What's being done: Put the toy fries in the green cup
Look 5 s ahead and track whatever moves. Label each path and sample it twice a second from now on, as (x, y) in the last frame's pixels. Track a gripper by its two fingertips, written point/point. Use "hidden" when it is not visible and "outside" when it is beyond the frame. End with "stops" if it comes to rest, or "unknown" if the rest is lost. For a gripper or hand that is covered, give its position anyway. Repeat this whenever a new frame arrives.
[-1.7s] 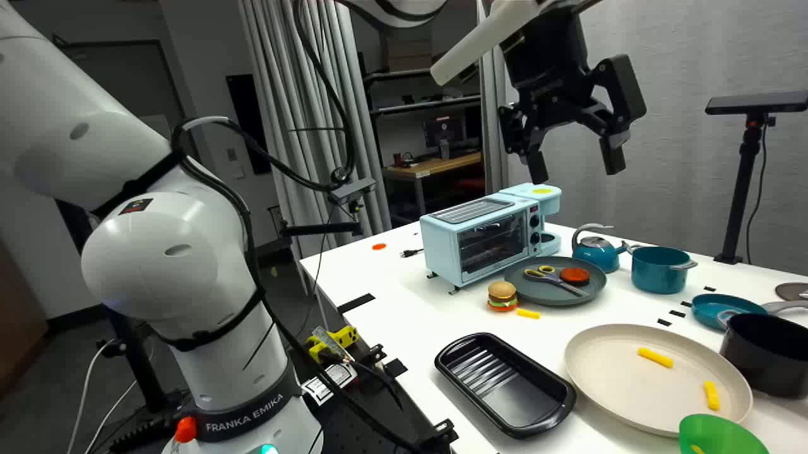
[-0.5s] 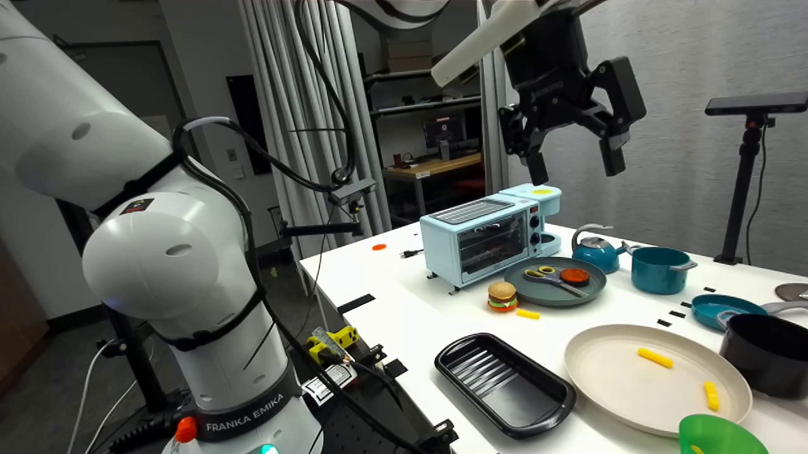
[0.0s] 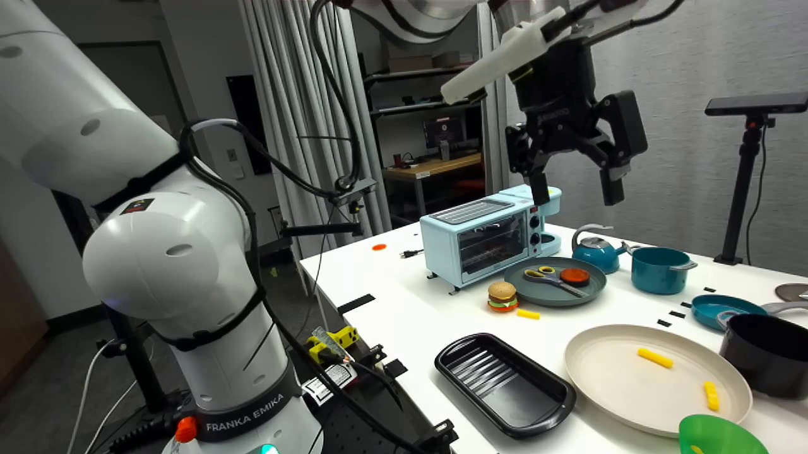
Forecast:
gripper: (616, 202)/(548, 204) (647, 284)/(584, 267) (667, 306)/(608, 283) (668, 306)/(608, 282) (674, 323)/(618, 296) (701, 345)/(655, 315) (710, 347)/(667, 317) (705, 346)/(662, 317) (649, 323)/(621, 297) (647, 328)/(631, 301) (671, 348)/(661, 320)

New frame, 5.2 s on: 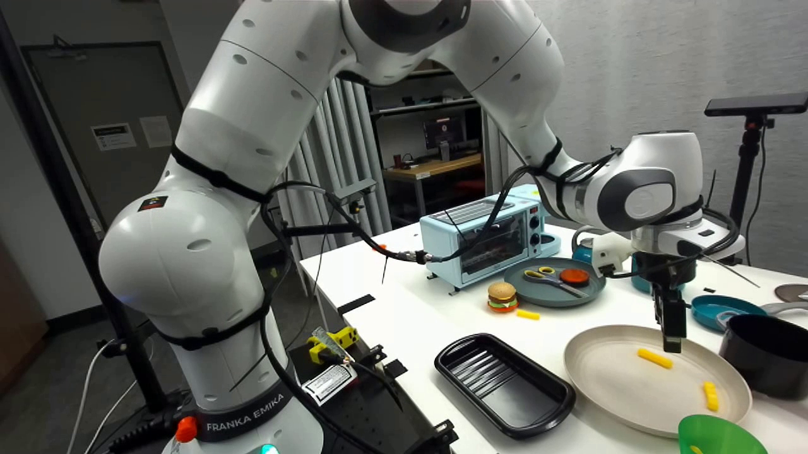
yellow toy fry: (654, 358) (654, 358) (654, 358) (654, 358) (655, 358) (656, 357) (666, 356) (689, 355) (715, 370) (737, 389) (744, 405)
gripper: (672, 350)/(663, 321) (666, 356)/(658, 327) (655, 361)/(653, 333) (652, 365)/(657, 339) (650, 373)/(658, 351) (658, 364)/(661, 357) (664, 360)/(665, 356) (693, 360)/(694, 356) (721, 376)/(721, 372) (745, 397)/(746, 392) (751, 415)/(751, 409)

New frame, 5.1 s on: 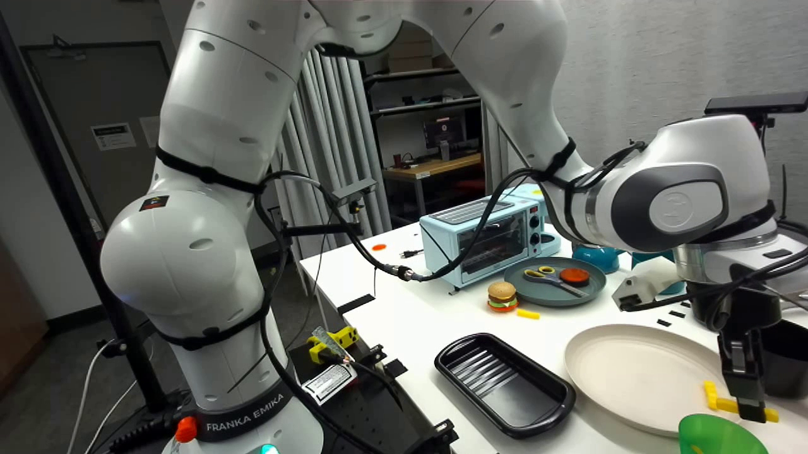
gripper: (753, 419)/(753, 413) (753, 429)/(752, 422) (745, 437)/(743, 424) (742, 443)/(736, 403) (732, 401)/(710, 360) (724, 359)/(678, 325) (732, 364)/(672, 332) (732, 364)/(671, 333) (729, 368)/(665, 341) (719, 364)/(652, 343) (717, 372)/(648, 351)

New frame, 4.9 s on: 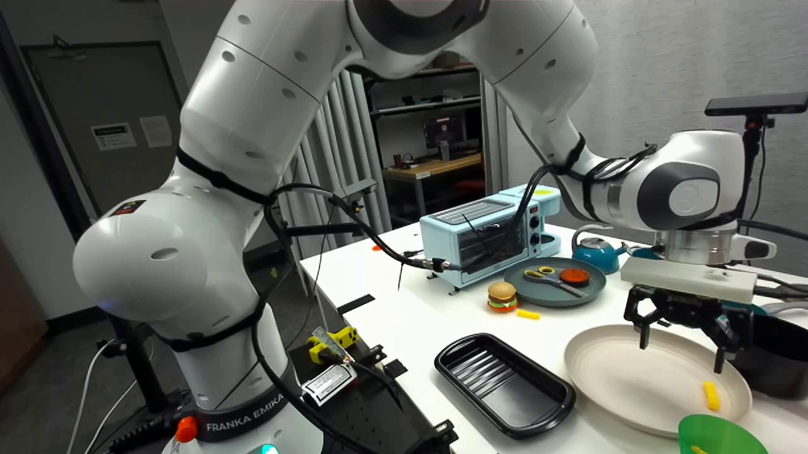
yellow toy fry: (711, 396) (711, 396) (711, 396) (711, 396) (705, 393) (699, 389) (706, 390) (722, 392) (733, 391) (737, 404) (729, 417)
gripper: (717, 370)/(648, 349) (731, 381)/(661, 359) (735, 387)/(665, 365) (730, 394)/(662, 372) (714, 393)/(673, 379) (705, 389)/(692, 385) (711, 392)/(699, 388) (744, 393)/(730, 389) (749, 394)/(734, 389) (753, 409)/(737, 403) (746, 422)/(730, 416)

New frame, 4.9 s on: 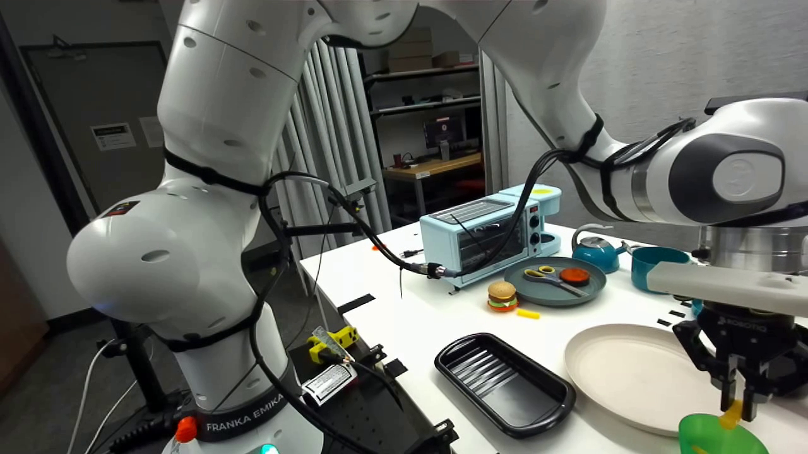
yellow toy fry: (732, 414) (722, 427) (713, 436) (704, 445) stops
gripper: (748, 419)/(732, 413) (738, 430)/(721, 424) (754, 439)/(699, 417) (777, 437)/(680, 400) (739, 375)/(657, 353) (673, 330)/(611, 319) (619, 314)/(568, 307) (611, 312)/(561, 305) (609, 313)/(559, 306) (573, 317)/(529, 309) (547, 320)/(512, 306)

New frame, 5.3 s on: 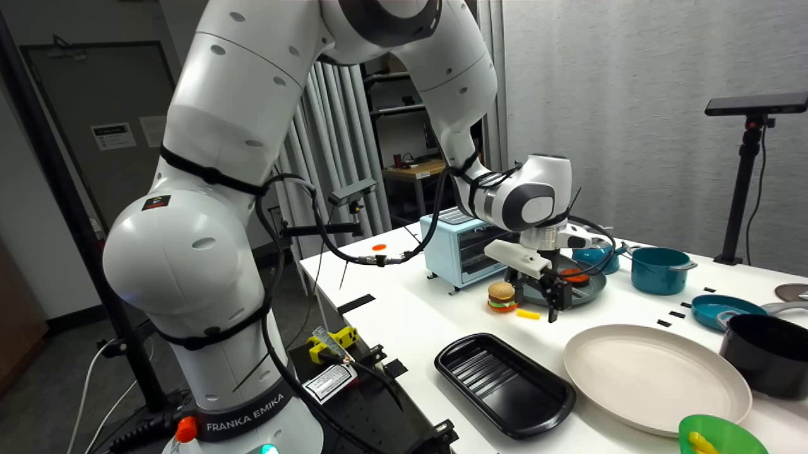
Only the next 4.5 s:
yellow toy fry: (528, 314) (528, 314) (528, 314) (528, 314) (531, 315) (539, 322) stops
gripper: (551, 319)/(520, 302) (550, 321)/(523, 301) (544, 325)/(521, 304) (546, 330)/(524, 309) (547, 332)/(526, 311) (558, 343)/(534, 323) (565, 345)/(540, 325) (561, 335)/(536, 316) (550, 332)/(530, 311) (548, 330)/(534, 308)

